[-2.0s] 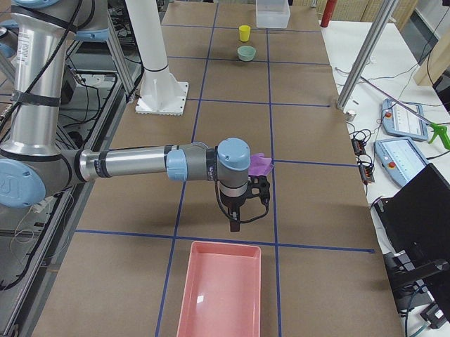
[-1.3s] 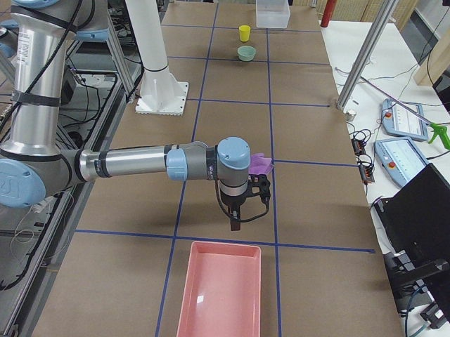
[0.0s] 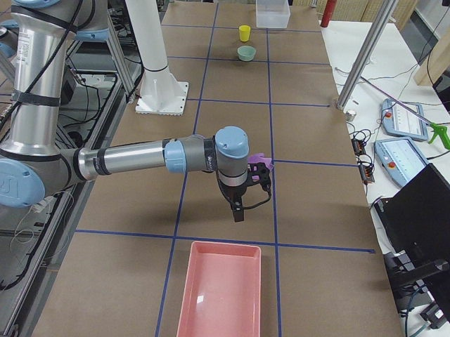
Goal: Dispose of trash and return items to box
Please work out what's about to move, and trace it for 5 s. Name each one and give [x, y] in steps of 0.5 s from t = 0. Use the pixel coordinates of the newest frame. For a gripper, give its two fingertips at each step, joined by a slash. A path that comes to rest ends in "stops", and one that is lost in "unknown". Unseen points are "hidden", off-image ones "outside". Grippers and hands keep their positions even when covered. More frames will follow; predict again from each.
left gripper: [239, 222]/[238, 218] [242, 211]/[242, 207] [244, 206]/[244, 202] [244, 205]/[244, 201] [245, 204]/[245, 200] [245, 203]/[245, 200] [245, 203]/[245, 199] [245, 202]/[245, 199] [246, 202]/[246, 199] [247, 200]/[247, 196] [249, 198]/[249, 194]

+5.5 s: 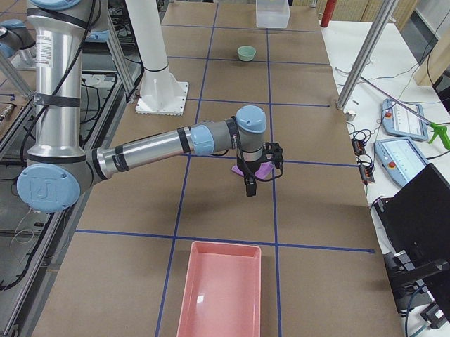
right gripper: outside outside outside outside outside [264, 2]/[264, 0] outside outside outside outside [250, 48]/[250, 45]

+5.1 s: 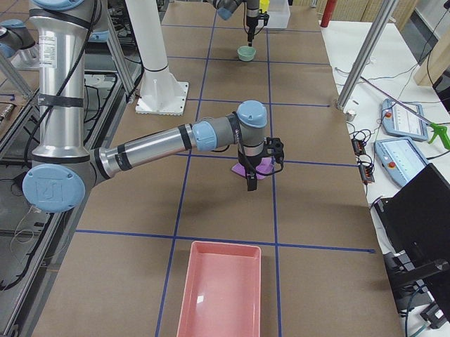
pale green bowl: [246, 53] [247, 54] [247, 54] [252, 46] [262, 27] [272, 8] [274, 5] [271, 12] [268, 18] [270, 18] [273, 16]
right gripper: [250, 48]/[250, 45] [250, 48]/[250, 46] [250, 49]/[250, 47] [250, 49]/[250, 47] outside outside outside outside [271, 14]/[271, 12] outside outside

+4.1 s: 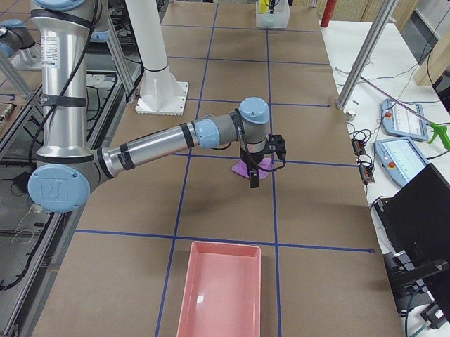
purple cloth: [254, 167] [254, 167] [254, 167] [254, 167] [254, 167] [254, 167] [254, 167] [254, 167] [254, 167] [254, 172] [254, 177]
left gripper: [255, 187]/[255, 184] [255, 186]/[255, 182] [256, 184]/[256, 181] [258, 176]/[258, 173] [262, 166]/[262, 162] [265, 159]/[265, 155] [266, 163]/[266, 159] [263, 163]/[263, 159] [260, 162]/[260, 159] [260, 164]/[260, 161] [260, 167]/[261, 164]

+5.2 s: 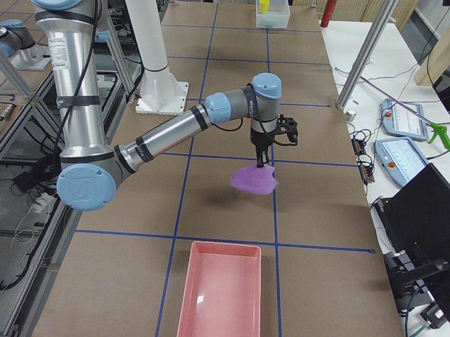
purple cloth: [254, 180] [240, 211] [227, 242] [213, 273] [227, 272] [229, 270] [224, 268] [223, 268] [225, 269] stops
left gripper: [260, 168]/[261, 165] [248, 205]/[248, 202] [235, 241]/[236, 238] [223, 278]/[223, 275] [236, 275]/[236, 272] [238, 272]/[238, 269] [232, 271]/[232, 268] [236, 257]/[236, 254] [245, 239]/[245, 235] [253, 221]/[253, 216] [252, 224]/[252, 219]

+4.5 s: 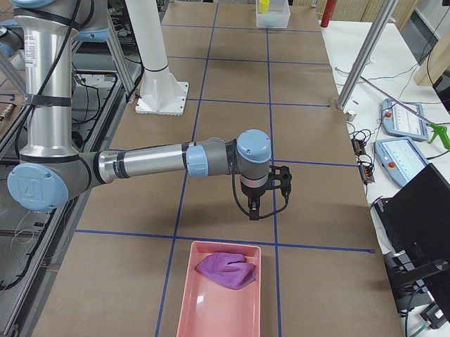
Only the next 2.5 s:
left gripper: [254, 220]/[254, 215] [252, 224]/[252, 219] [250, 228]/[250, 223] [248, 231]/[248, 227] [246, 233]/[246, 229] [245, 234]/[245, 230]

